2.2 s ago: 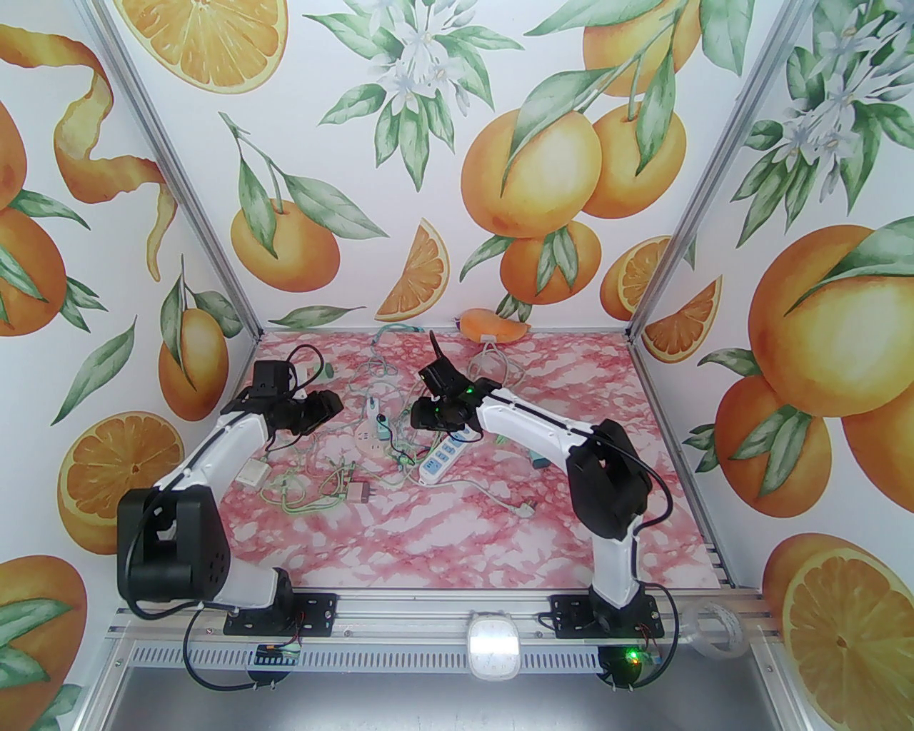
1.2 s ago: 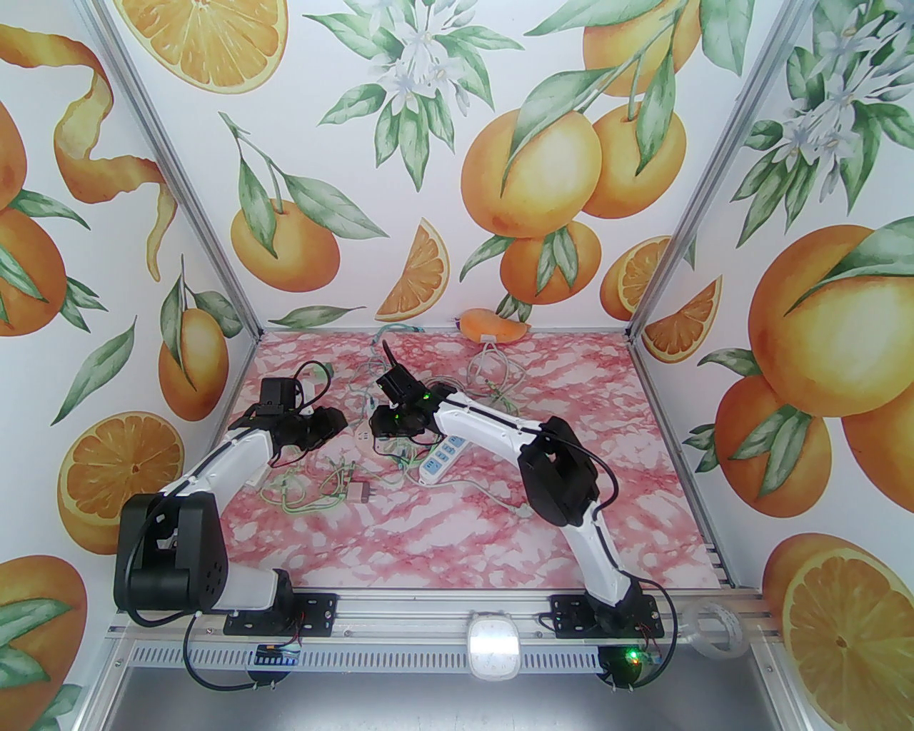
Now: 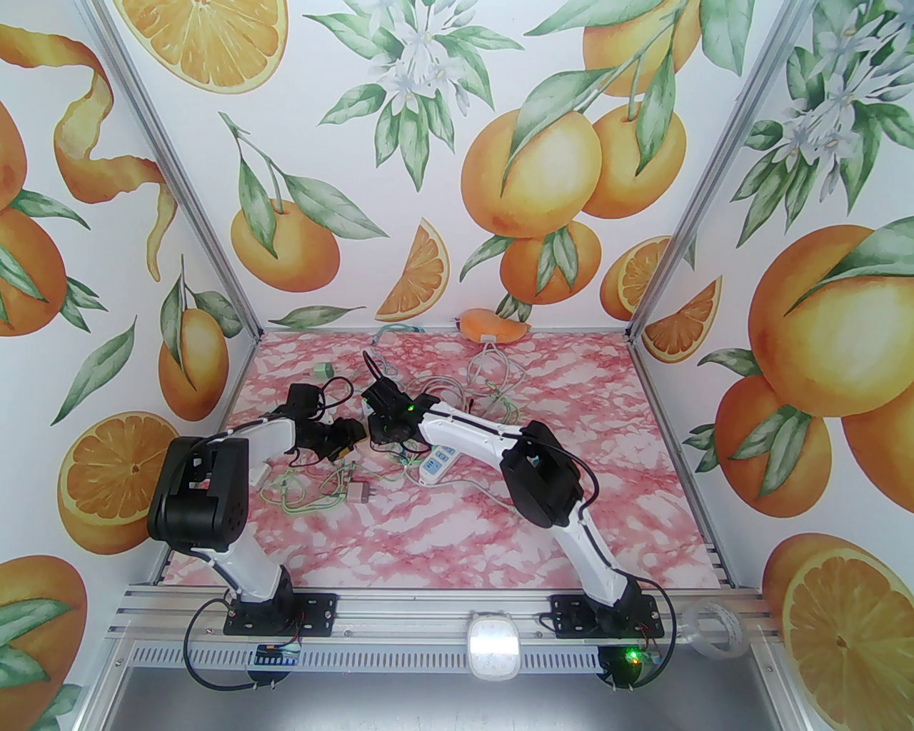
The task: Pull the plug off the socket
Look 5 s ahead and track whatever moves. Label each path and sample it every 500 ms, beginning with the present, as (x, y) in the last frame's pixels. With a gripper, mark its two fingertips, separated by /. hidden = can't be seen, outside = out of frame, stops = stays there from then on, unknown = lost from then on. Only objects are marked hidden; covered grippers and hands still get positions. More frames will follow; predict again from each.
round pink socket: (377, 437) (378, 437) (380, 437) (381, 437) (389, 436) (399, 435) (417, 433) stops
white plug: (368, 410) (370, 410) (371, 410) (373, 410) hidden hidden (414, 407) (420, 404) hidden (417, 403) hidden
white and blue power strip: (443, 457) (443, 457) (444, 457) (444, 457) (446, 458) (450, 459) (466, 460) stops
left gripper: (363, 440)/(361, 425) (365, 439)/(364, 425) (368, 439)/(367, 425) (370, 438)/(370, 424) (379, 439)/(379, 424) (390, 440)/(389, 424) (408, 439)/(406, 424) stops
right gripper: (374, 438)/(376, 424) (376, 437)/(377, 423) (378, 436)/(379, 422) (380, 435)/(381, 421) (389, 435)/(390, 420) (399, 434)/(400, 420) (415, 433)/(416, 419) stops

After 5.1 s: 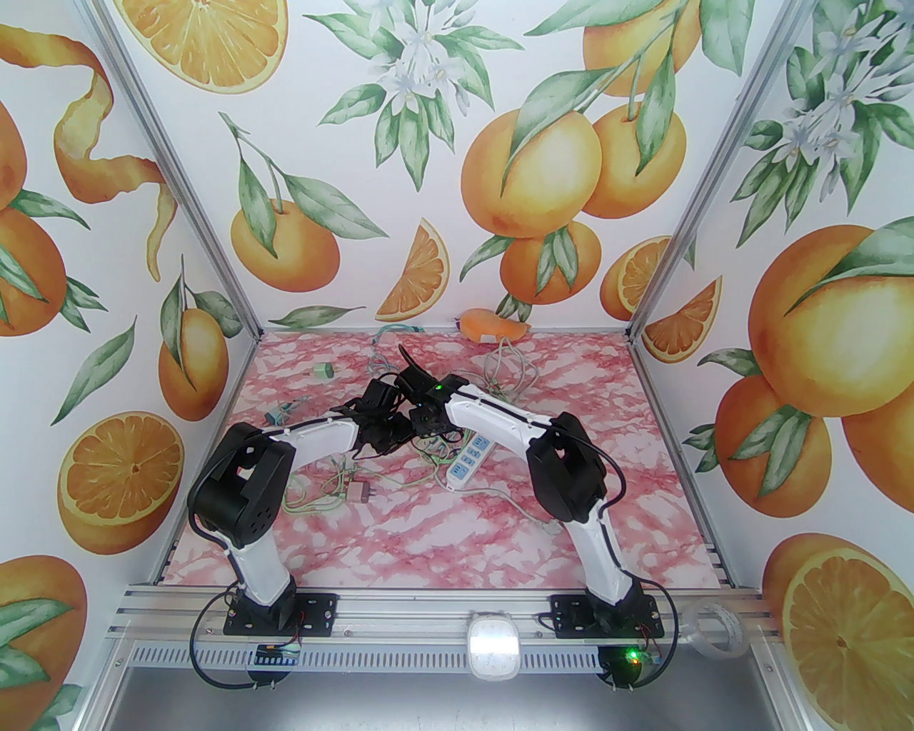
white plug: hidden (421, 403) hidden hidden (421, 401) hidden (420, 401) (421, 401) hidden hidden (399, 403)

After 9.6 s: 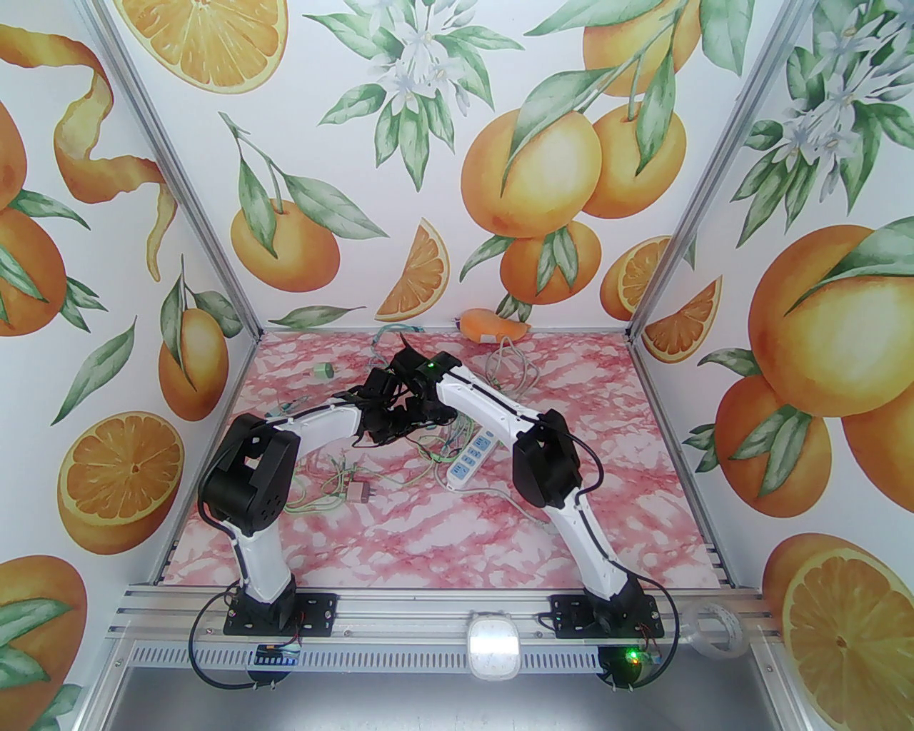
left gripper: (410, 430)/(407, 416) (411, 429)/(408, 416) (411, 428)/(408, 416) (417, 427)/(414, 414) (417, 426)/(413, 413) (420, 425)/(416, 413) (426, 430)/(423, 416) (434, 406)/(431, 390) (438, 402)/(435, 384) (442, 404)/(438, 386) (446, 407)/(441, 388)
right gripper: (414, 420)/(416, 405) (415, 419)/(416, 405) (415, 418)/(417, 404) (427, 416)/(428, 402) (422, 413)/(423, 399) (440, 405)/(442, 390) (505, 397)/(512, 383) (526, 398)/(535, 387) (527, 408)/(535, 397) (526, 421)/(533, 407) (526, 434)/(531, 418)

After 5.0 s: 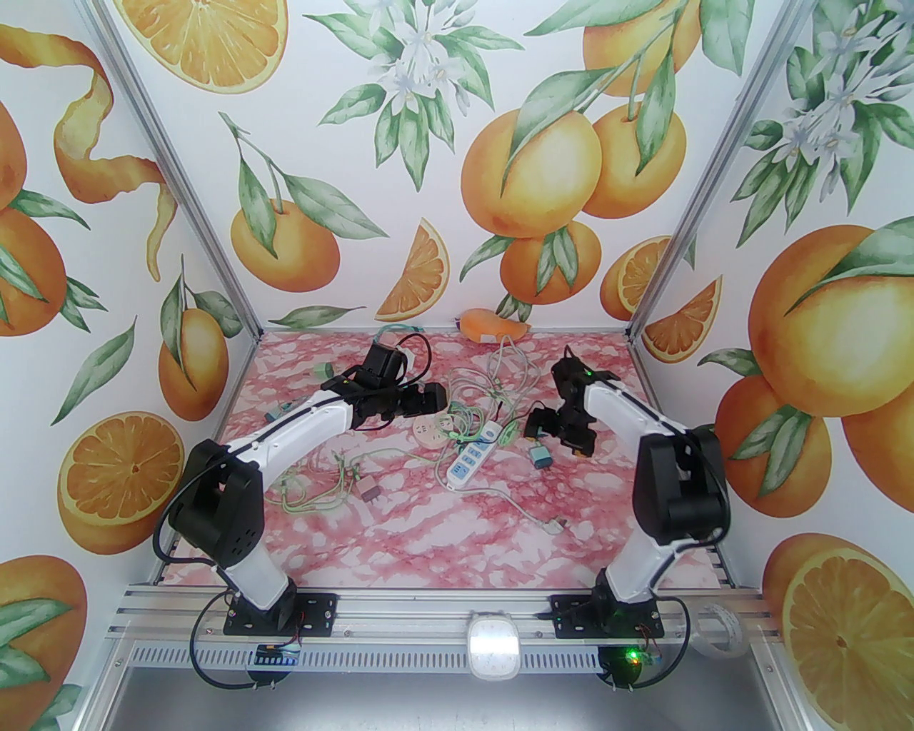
round pink socket: (433, 428) (433, 428) (433, 428) (426, 429) (411, 432) (396, 434) (398, 431) (397, 430) (395, 427) stops
left gripper: (446, 407)/(441, 388) (445, 408)/(441, 391) (444, 409)/(441, 393) (438, 411)/(432, 398) (421, 413)/(407, 409) (406, 415)/(384, 419) (406, 411)/(383, 417) (404, 410)/(381, 416) (402, 411)/(381, 418) (400, 412)/(380, 418) (399, 405)/(378, 409)
right gripper: (526, 434)/(531, 418) (516, 430)/(520, 413) (506, 425)/(509, 407) (483, 424)/(486, 406) (439, 429)/(445, 413) (399, 432)/(406, 418) stops

